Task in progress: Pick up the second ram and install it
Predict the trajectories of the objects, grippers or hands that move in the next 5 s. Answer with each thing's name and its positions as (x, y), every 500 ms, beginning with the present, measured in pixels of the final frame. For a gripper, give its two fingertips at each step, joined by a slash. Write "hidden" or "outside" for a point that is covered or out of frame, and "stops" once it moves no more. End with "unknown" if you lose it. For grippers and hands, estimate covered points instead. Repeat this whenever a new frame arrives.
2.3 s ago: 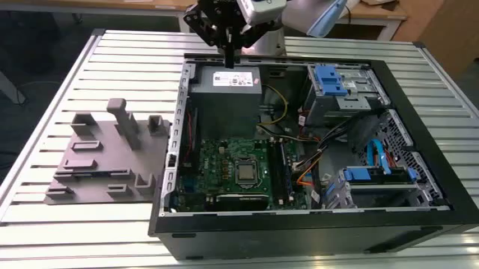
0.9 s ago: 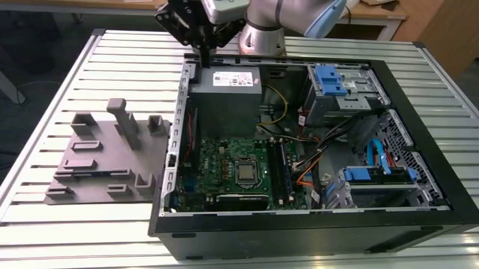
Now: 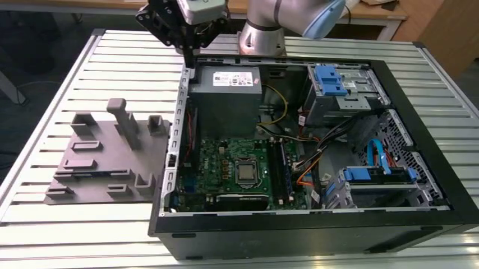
gripper: (193, 63)/(193, 63) (185, 63)/(185, 63) (176, 64)/(176, 64) (165, 64)/(165, 64) (155, 64)/(154, 64) (144, 64)/(143, 64) (135, 65)/(134, 65) (127, 65)/(127, 65) (118, 65)/(117, 65) (108, 66)/(107, 65) (99, 66)/(99, 66)

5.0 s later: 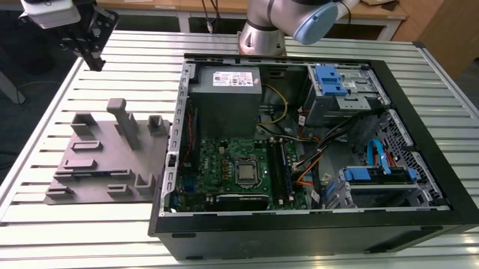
gripper: (99, 66)/(99, 66) (93, 66)/(92, 66) (85, 67)/(85, 67) (78, 69)/(77, 69) (72, 74)/(72, 74) (70, 82)/(69, 82) (68, 90)/(68, 90) (68, 99)/(68, 99) (68, 107)/(68, 107) (69, 115)/(68, 115) (70, 122)/(69, 122)

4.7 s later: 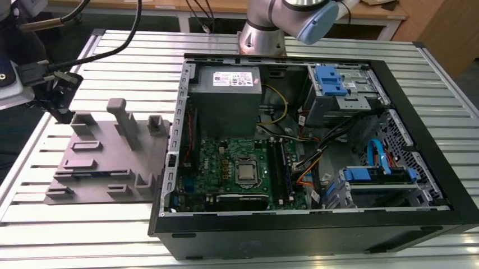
gripper: (69, 118)/(69, 118) (70, 125)/(70, 125) (71, 131)/(71, 131) (72, 137)/(72, 137) (74, 143)/(73, 143) (75, 148)/(75, 148) (77, 152)/(76, 152) (78, 157)/(78, 157) (80, 161)/(80, 161) (83, 164)/(83, 164) (86, 164)/(86, 164)

